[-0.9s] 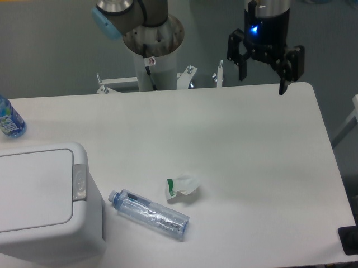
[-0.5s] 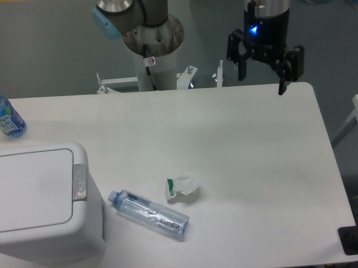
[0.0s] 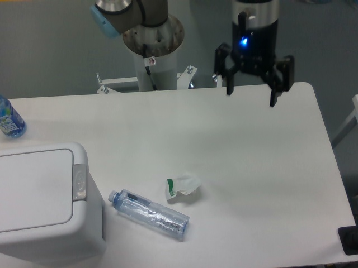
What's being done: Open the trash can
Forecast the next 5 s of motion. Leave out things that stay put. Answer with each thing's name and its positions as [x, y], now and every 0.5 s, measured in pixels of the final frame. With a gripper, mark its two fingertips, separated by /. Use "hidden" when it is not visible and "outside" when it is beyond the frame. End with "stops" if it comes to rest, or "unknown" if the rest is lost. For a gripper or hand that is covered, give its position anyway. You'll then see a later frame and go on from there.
gripper: [272, 103]/[232, 92] [231, 138]/[187, 133] [176, 168]/[130, 165] [146, 177]/[100, 172] [133, 181]/[87, 175] [131, 183]/[85, 177] [127, 184]/[81, 178] [126, 185]/[81, 179] stops

